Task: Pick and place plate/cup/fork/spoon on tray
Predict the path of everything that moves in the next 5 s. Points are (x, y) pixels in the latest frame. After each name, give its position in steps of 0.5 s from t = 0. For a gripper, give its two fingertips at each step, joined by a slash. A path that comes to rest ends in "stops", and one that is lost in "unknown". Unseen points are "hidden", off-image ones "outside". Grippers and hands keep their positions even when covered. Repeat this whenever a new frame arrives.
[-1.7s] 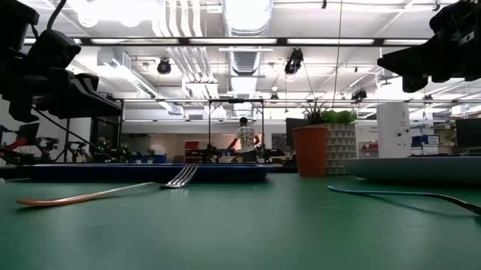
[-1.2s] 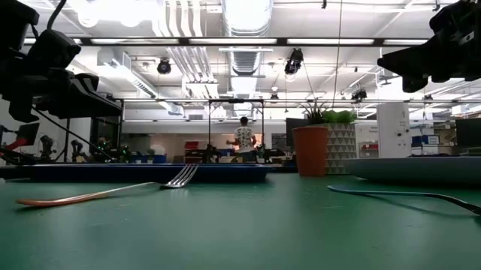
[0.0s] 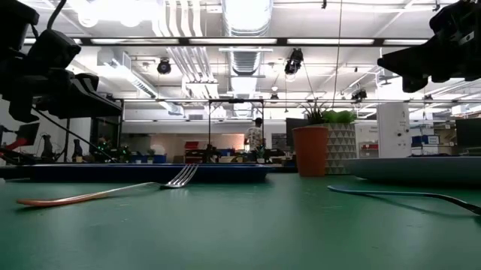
robot's left gripper: (117, 122)/(117, 122) (117, 122)/(117, 122) (117, 122)/(117, 122) (117, 122)/(117, 122) (117, 122)/(117, 122) (117, 122)/(117, 122) (118, 122)/(118, 122) (124, 79)/(124, 79) outside outside outside
robot's right gripper: (385, 59)/(382, 62) (385, 59)/(382, 62) (385, 59)/(382, 62) (385, 59)/(382, 62) (385, 59)/(382, 62) (385, 59)/(382, 62) (384, 57)/(382, 60) (384, 52)/(382, 55) (392, 2)/(390, 6) outside outside

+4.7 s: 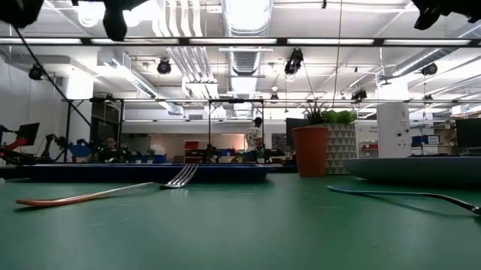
orange-handled fork: (109, 190) (109, 190) (109, 190) (109, 190) (109, 190) (107, 189) (105, 188) (112, 169) (121, 144) (130, 119) (104, 140)
robot's left gripper: outside (199, 27)/(199, 27) (192, 106)/(192, 106) (134, 133)/(134, 133) (126, 160)/(142, 158) (128, 180)/(140, 180) (132, 186)/(132, 186) (162, 117)/(162, 117) (158, 102)/(158, 102) (135, 121)/(135, 121) (107, 143)/(107, 143)

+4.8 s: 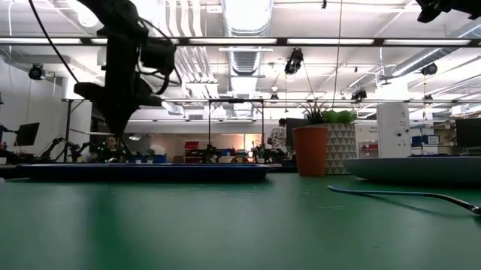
orange-handled fork: (109, 134) (96, 149) (104, 159) (103, 160) (101, 163) hidden hidden hidden hidden hidden hidden
robot's left gripper: (115, 136)/(115, 136) (96, 149)/(96, 149) (106, 160)/(106, 160) (102, 163)/(102, 163) (94, 168)/(95, 168) (88, 172)/(88, 172) (90, 173)/(90, 173) (89, 173)/(90, 173) (86, 172)/(89, 173) (86, 172)/(89, 173) (90, 164)/(93, 164)

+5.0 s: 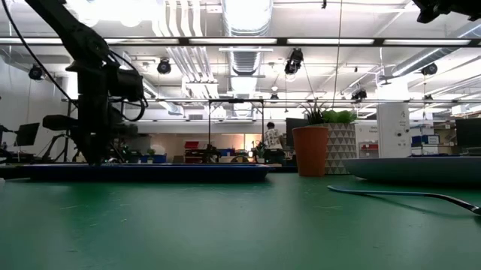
robot's left gripper: (90, 164)/(93, 164) (111, 143)/(114, 142) (164, 113)/(166, 112) (205, 90)/(207, 88) (266, 65)/(268, 63) (295, 57)/(297, 56) (313, 71)/(316, 70) (330, 75)/(331, 75) (331, 57)/(331, 57) (336, 78)/(336, 78) (311, 110)/(311, 110)

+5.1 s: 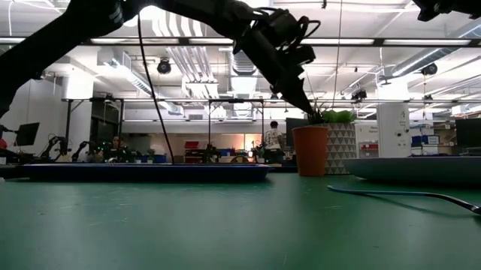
orange cup: (310, 151) (310, 151) (310, 151) (310, 151) (308, 151) (309, 140) (295, 117) (271, 124) (244, 140) (240, 145) (236, 149)
robot's left gripper: (309, 110)/(309, 110) (312, 111)/(313, 111) (313, 120)/(314, 121) (312, 129)/(313, 130) (312, 129)/(312, 130) (313, 119)/(314, 119) (300, 92)/(300, 92) (274, 104)/(274, 104) (255, 123)/(256, 123) (251, 128)/(251, 128) (245, 133)/(245, 133)

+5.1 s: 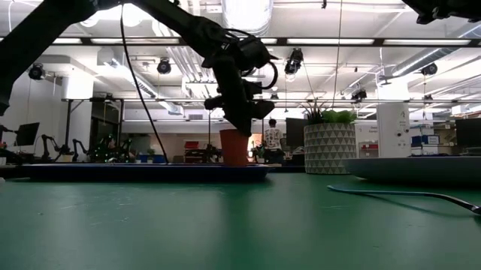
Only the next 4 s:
robot's left gripper: (246, 133)/(246, 133) (248, 132)/(249, 132) (250, 131)/(250, 131) (250, 131)/(250, 131) (249, 131)/(250, 131) (248, 136)/(248, 136) (248, 136)/(248, 136) (247, 136)/(249, 137) (246, 123)/(251, 123)

